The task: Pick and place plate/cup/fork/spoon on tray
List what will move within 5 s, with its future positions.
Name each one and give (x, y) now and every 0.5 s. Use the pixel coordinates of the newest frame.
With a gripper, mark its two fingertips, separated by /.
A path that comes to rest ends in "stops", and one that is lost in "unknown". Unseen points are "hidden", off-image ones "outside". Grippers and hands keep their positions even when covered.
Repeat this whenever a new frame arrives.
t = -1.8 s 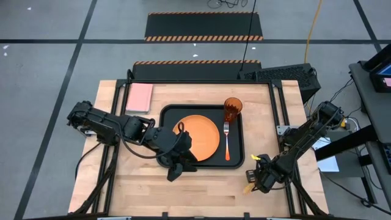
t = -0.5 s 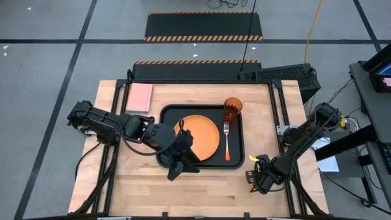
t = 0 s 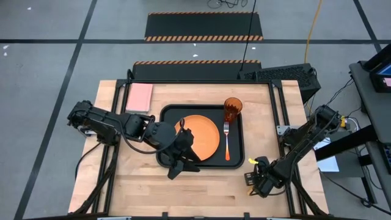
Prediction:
spoon with yellow-orange handle: (259, 180) (260, 180) (259, 180) (259, 181) (260, 183) (255, 187) (249, 189) (246, 185) (243, 181) (242, 178) (241, 177)
robot's left gripper: (201, 162)/(200, 171) (201, 162)/(200, 171) (201, 160)/(200, 170) (203, 156)/(202, 166) (206, 148)/(205, 157) (206, 143)/(207, 152) (212, 148)/(212, 158) (223, 151)/(222, 166) (224, 151)/(224, 161) (227, 152)/(226, 159) (226, 154)/(226, 155)
robot's right gripper: (255, 178)/(264, 177) (257, 180)/(265, 179) (257, 178)/(265, 177) (258, 174)/(262, 174) (257, 178)/(258, 178) (252, 182)/(253, 182) (245, 189)/(245, 188) (240, 181)/(240, 181) (240, 177)/(240, 177) (237, 174)/(237, 173) (235, 171)/(235, 171)

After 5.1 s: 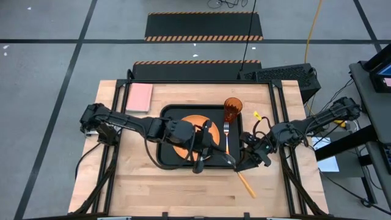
spoon with yellow-orange handle: (241, 177) (227, 170) (208, 158) (207, 156) (207, 156) (208, 155) (207, 156) (208, 156) (210, 156) (217, 154) (230, 152)
robot's left gripper: (226, 153)/(226, 154) (214, 149)/(214, 149) (193, 140)/(193, 140) (191, 134)/(191, 134) (189, 134)/(189, 134) (190, 134)/(190, 134) (190, 137)/(190, 137) (191, 137)/(191, 137) (190, 135)/(193, 138) (180, 126)/(184, 130) (164, 130)/(167, 135)
robot's right gripper: (234, 169)/(233, 168) (226, 156)/(225, 155) (223, 141)/(226, 136) (204, 156)/(207, 151) (201, 151)/(204, 145) (198, 153)/(202, 146) (198, 149)/(203, 141) (202, 150)/(204, 147) (204, 151)/(205, 150) (219, 148)/(220, 147) (230, 146)/(231, 146)

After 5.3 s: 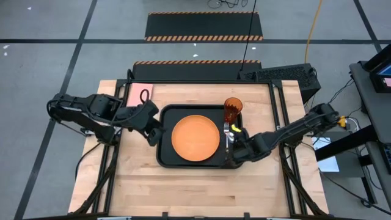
spoon with yellow-orange handle: (238, 150) (239, 145) (240, 138) (238, 138) (236, 141) stops
robot's left gripper: (164, 126)/(167, 131) (164, 119)/(169, 123) (164, 118)/(169, 122) (164, 118)/(169, 122) (164, 117)/(169, 122) (164, 121)/(168, 126) (164, 121)/(168, 126) (165, 118)/(169, 124) stops
robot's right gripper: (236, 146)/(237, 145) (234, 141)/(235, 141) (236, 133)/(237, 133) (235, 137)/(236, 137) (234, 138)/(237, 139) (234, 139)/(237, 139) (242, 149)/(245, 149) (237, 146)/(237, 146) (234, 147)/(234, 147) (234, 145)/(234, 145) (231, 146)/(231, 146)

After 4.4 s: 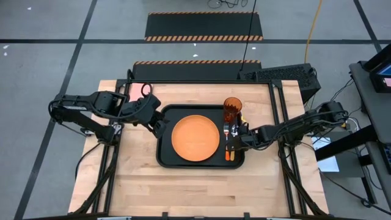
robot's left gripper: (165, 115)/(170, 121) (165, 116)/(170, 121) (166, 116)/(170, 121) (166, 116)/(170, 121) (165, 118)/(167, 125) (162, 120)/(163, 120) (171, 138)/(171, 138) (167, 149)/(167, 149) (159, 144)/(159, 144) (156, 140)/(156, 140) (157, 140)/(157, 140)
robot's right gripper: (235, 145)/(235, 145) (231, 145)/(231, 145) (232, 149)/(232, 149) (230, 149)/(230, 149) (228, 147)/(228, 147) (235, 140)/(235, 140) (237, 147)/(237, 147) (239, 149)/(239, 149) (241, 149)/(241, 149) (241, 144)/(241, 144) (246, 135)/(246, 135)

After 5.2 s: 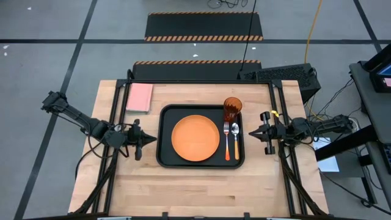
robot's left gripper: (157, 140)/(157, 140) (157, 140)/(157, 140) (157, 140)/(157, 140) (156, 138)/(156, 138) (152, 136)/(152, 136) (153, 138)/(153, 138) (152, 132)/(152, 132) (152, 130)/(152, 130) (153, 128)/(153, 128) stops

